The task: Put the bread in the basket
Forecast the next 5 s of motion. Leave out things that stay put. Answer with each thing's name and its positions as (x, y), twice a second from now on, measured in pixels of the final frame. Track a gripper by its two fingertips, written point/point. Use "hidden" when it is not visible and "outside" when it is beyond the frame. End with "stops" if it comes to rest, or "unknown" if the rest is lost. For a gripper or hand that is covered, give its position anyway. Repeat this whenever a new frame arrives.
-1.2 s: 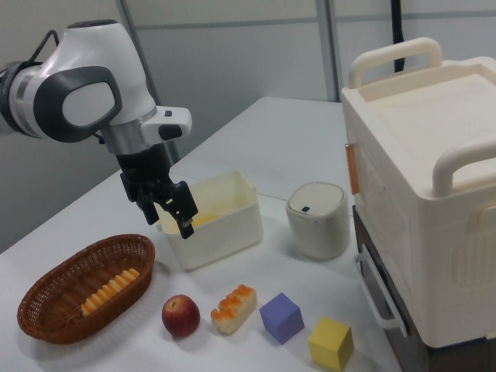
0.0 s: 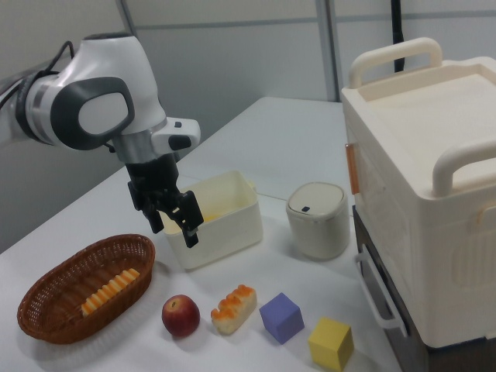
bread with bumpy orange crust: (234, 309) (234, 309) (234, 309) (234, 309) (234, 309) (234, 309) (218, 304) (185, 291) (152, 279) (109, 268) (70, 268)
gripper: (192, 244)/(161, 232) (198, 257)/(168, 244) (217, 277)/(190, 261) (223, 297)/(197, 283) (232, 312)/(207, 297) (242, 321)/(216, 305) (238, 320)/(225, 312) (228, 310)/(215, 303) (174, 293)/(160, 288) (113, 276)/(98, 273) (69, 269)/(50, 268)

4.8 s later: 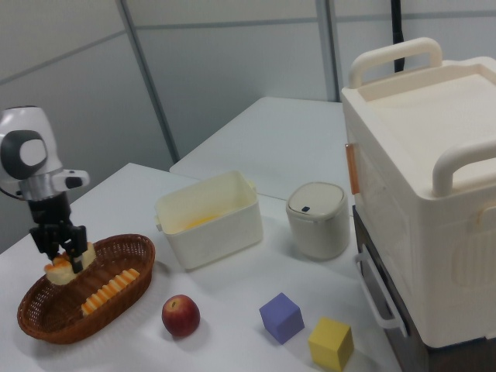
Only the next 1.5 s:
bread with bumpy orange crust: (71, 263) (70, 278) (70, 293) (70, 305)
gripper: (78, 272)/(60, 270) (71, 266)/(43, 264) (119, 243)/(93, 239) (179, 241)/(152, 234)

